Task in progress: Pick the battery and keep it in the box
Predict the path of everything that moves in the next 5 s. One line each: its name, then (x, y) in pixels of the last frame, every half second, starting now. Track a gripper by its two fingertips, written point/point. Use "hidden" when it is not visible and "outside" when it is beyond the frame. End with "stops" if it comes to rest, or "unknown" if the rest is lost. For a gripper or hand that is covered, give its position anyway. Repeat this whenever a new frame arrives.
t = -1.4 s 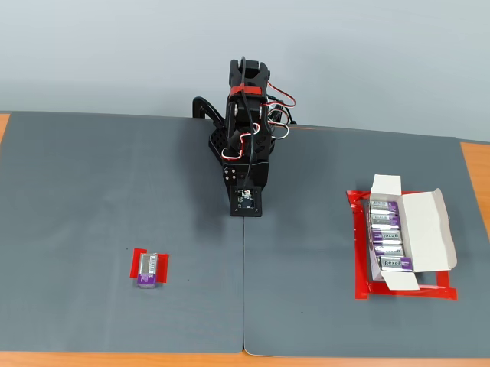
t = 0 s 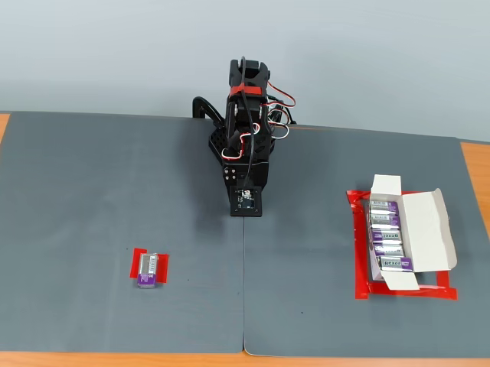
gripper: (241, 216)/(239, 216) (241, 216)/(239, 216) (241, 216)/(239, 216) (242, 217)/(242, 217) (221, 228)/(221, 228) (173, 239)/(173, 239) (148, 256)/(148, 256) (148, 264)/(148, 264) (155, 270)/(129, 265) (160, 271)/(132, 267) (163, 272)/(136, 268)

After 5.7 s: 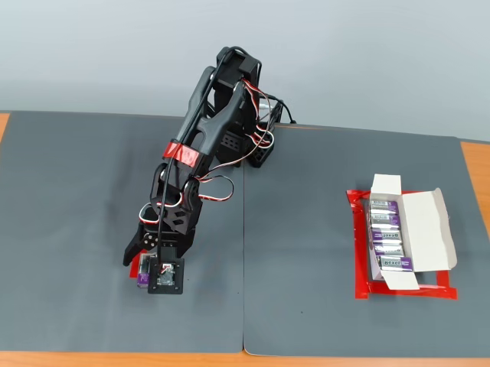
purple and silver battery: (148, 271) (155, 271) (165, 270) (175, 269) (198, 265) (273, 248) (348, 232) (393, 222) (392, 223) (391, 225) (390, 228)
gripper: (159, 270)/(132, 265) (159, 270)/(147, 268) (159, 269)/(149, 268) (162, 266)/(151, 263) (203, 272)/(191, 271) (322, 265)/(313, 269) (395, 224)/(392, 231) (394, 221)/(393, 229) (395, 222)/(395, 229) (393, 222)/(392, 230) (394, 222)/(392, 235)

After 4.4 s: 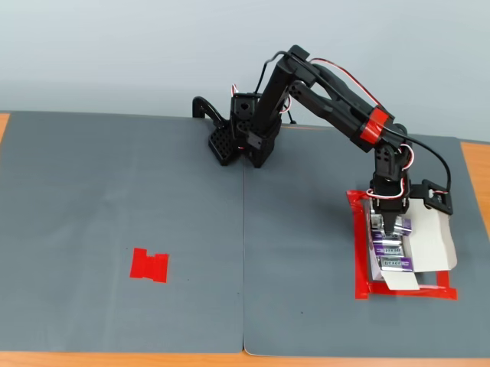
gripper: (393, 222)/(392, 230) (394, 222)/(392, 235) (403, 221)/(403, 221) (386, 224)/(386, 224) (295, 207)/(294, 207) (252, 197)/(252, 197) (246, 225)/(246, 225) (249, 227)/(249, 227) (246, 217)/(245, 217) stops

